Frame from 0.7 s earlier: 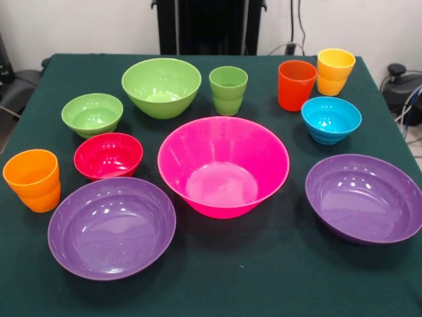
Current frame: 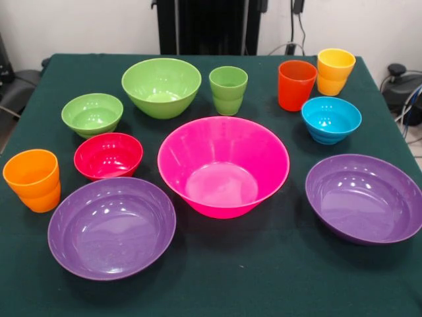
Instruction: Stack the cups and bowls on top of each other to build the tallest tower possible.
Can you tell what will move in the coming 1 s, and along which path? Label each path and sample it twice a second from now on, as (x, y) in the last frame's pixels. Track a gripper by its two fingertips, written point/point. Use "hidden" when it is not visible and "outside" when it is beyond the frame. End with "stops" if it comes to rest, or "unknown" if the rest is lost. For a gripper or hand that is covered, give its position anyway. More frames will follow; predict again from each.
gripper: (297, 20)/(270, 18) (287, 58)/(263, 57) (287, 57)/(263, 56)

